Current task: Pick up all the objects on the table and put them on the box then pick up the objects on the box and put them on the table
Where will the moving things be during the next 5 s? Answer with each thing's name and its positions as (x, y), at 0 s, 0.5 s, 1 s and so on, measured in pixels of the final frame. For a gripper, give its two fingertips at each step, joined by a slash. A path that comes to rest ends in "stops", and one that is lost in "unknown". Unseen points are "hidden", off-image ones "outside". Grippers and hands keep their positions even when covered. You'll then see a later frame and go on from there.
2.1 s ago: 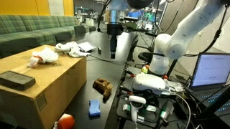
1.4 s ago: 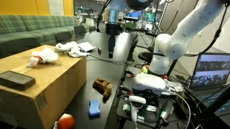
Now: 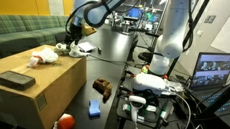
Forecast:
white cloth: (71, 49) (71, 50) (71, 50) (72, 50) (75, 49) (88, 47) (100, 53) (108, 60) (109, 68) (109, 71) (109, 71)
gripper: (76, 45)/(68, 49) (75, 47)/(67, 52) (75, 49)/(69, 54) (74, 50)/(72, 52) (79, 42)/(78, 43) (95, 39)/(95, 39) (109, 44)/(108, 44) (111, 54)/(110, 54) (112, 62)/(111, 62) (110, 63)/(106, 65) (109, 68)/(103, 72)

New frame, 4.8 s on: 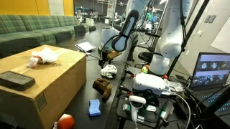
brown teddy bear: (103, 88) (103, 88) (103, 88) (103, 88) (102, 88) (102, 87) (101, 85) (98, 72) (94, 55) (89, 40) (79, 41)
gripper: (109, 65)/(103, 68) (108, 73)/(102, 78) (109, 78)/(104, 84) (109, 84)/(106, 89) (109, 87)/(106, 92) (107, 89)/(105, 92) (104, 89)/(104, 89) (103, 80)/(103, 80) (99, 59)/(99, 59) (91, 44)/(91, 44) (80, 44)/(80, 44)

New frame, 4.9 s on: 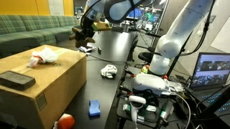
brown teddy bear: (82, 38) (72, 47) (67, 51) (65, 53) stops
white plastic bag with red band: (43, 57) (43, 57) (43, 57) (41, 58) (40, 58) (40, 58) (40, 58) (38, 59) (33, 60) (31, 60) (34, 51)
gripper: (83, 43)/(83, 43) (72, 50)/(72, 50) (68, 54)/(68, 55) (69, 50)/(62, 52) (65, 41)/(53, 45) (50, 45)/(39, 51) (42, 56)/(31, 66) (40, 60)/(31, 70) (36, 62)/(30, 68) (34, 64)/(34, 65) (35, 57)/(35, 57)

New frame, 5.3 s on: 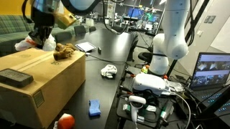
white plastic bag with red band: (37, 43) (69, 48) (91, 64) (97, 78) (100, 87) (98, 86) (98, 86) (98, 86) hidden hidden hidden
gripper: (40, 47)/(40, 47) (73, 47)/(72, 47) (96, 67)/(96, 67) (99, 82)/(99, 83) (100, 85)/(98, 87) (99, 85)/(95, 92) (100, 87)/(93, 96) (102, 99)/(92, 107) (101, 102)/(89, 108) (99, 102)/(87, 107) (99, 100)/(88, 105)

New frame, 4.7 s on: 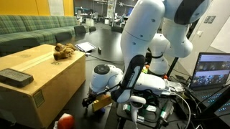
blue sponge: (97, 107) (96, 109) (96, 110) (97, 111) (97, 113) (98, 114) (96, 116) (93, 112) (89, 97) (85, 83) (80, 72)
gripper: (99, 101)/(87, 107) (99, 100)/(88, 105) (98, 103)/(87, 110) (97, 106)/(88, 116) (97, 107)/(90, 116) (96, 109)/(91, 117) (96, 113)/(93, 119) (91, 108)/(91, 109) (86, 95)/(85, 95) (82, 77)/(82, 77) (79, 69)/(79, 69)

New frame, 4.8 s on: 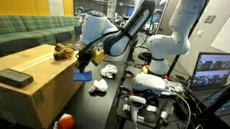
brown teddy bear: (64, 52) (64, 52) (64, 52) (64, 52) (64, 52) (64, 52) (62, 52) (60, 52) stops
blue sponge: (83, 76) (75, 66) (68, 57) (62, 51) (59, 54) (51, 62) (39, 68) (27, 66) (32, 65) (34, 64) (34, 64)
gripper: (81, 71)/(81, 71) (73, 63)/(72, 64) (63, 48)/(62, 48) (63, 45)/(62, 45) (59, 48)/(59, 48) (54, 56)/(53, 56) (42, 66)/(42, 66) (27, 64)/(26, 64) (37, 60)/(33, 61) (44, 48)/(33, 55) (38, 41)/(22, 49)

